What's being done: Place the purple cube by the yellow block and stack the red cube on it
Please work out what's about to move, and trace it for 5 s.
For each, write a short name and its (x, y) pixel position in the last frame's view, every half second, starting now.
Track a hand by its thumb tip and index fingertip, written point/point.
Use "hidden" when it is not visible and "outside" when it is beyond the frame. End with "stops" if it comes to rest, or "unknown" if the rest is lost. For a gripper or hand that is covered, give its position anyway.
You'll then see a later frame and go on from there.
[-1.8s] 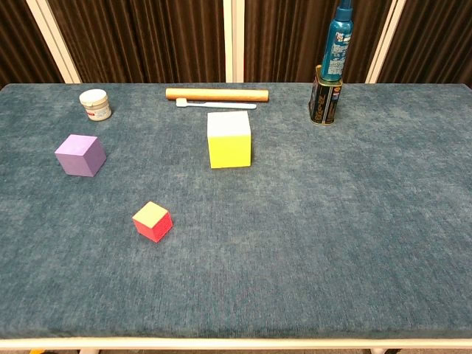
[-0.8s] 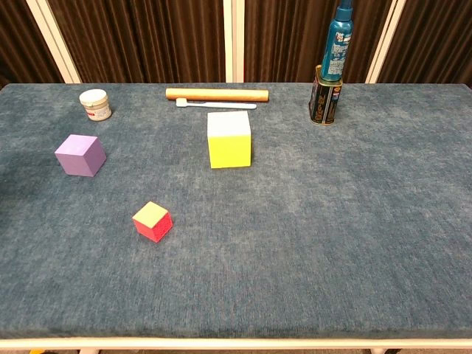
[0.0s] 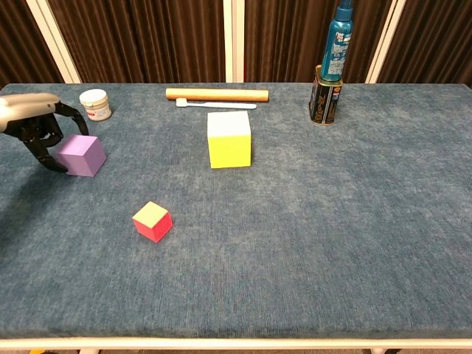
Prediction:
purple cube: (81, 156) (110, 150) (170, 158) (223, 178) (244, 180) (256, 190) (259, 192) (259, 192) (256, 187) (247, 177) (240, 172)
white robot hand with black fingers: (66, 170)/(86, 134) (95, 163)/(111, 127) (153, 168)/(177, 135) (204, 184)/(235, 159) (225, 183)/(256, 162) (230, 169)/(278, 132) (248, 181)/(312, 124) (269, 197)/(343, 131) (273, 198)/(344, 143) (259, 183)/(327, 131) (250, 179)/(319, 122)

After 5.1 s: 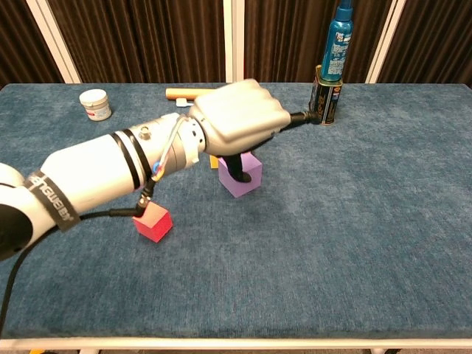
purple cube: (240, 172) (238, 170) (235, 167) stops
red cube: (153, 221) (153, 221) (153, 221) (153, 221) (153, 221) (153, 221) (153, 221) (153, 219) (196, 193) (235, 193) (247, 183)
white robot hand with black fingers: (249, 179)/(318, 122) (240, 183)/(305, 131) (232, 176)/(295, 125) (229, 176)/(288, 122) (204, 162)/(258, 108) (125, 223)/(172, 183) (143, 238)/(171, 208) (147, 230)/(167, 207) (187, 204)/(211, 183) (225, 202)/(250, 188) (238, 191)/(262, 180)

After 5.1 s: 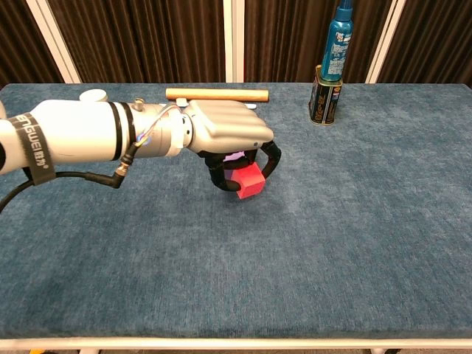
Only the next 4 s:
red cube: (248, 180) (246, 183) (242, 189) (242, 189) (242, 189) (241, 188) (239, 184) stops
white robot hand with black fingers: (239, 188)/(263, 177) (238, 190)/(262, 181) (232, 192)/(257, 181) (236, 186)/(274, 163) (256, 199)/(309, 156) (256, 199)/(311, 156) (245, 194)/(302, 155) (243, 192)/(300, 149) (246, 186)/(308, 130)

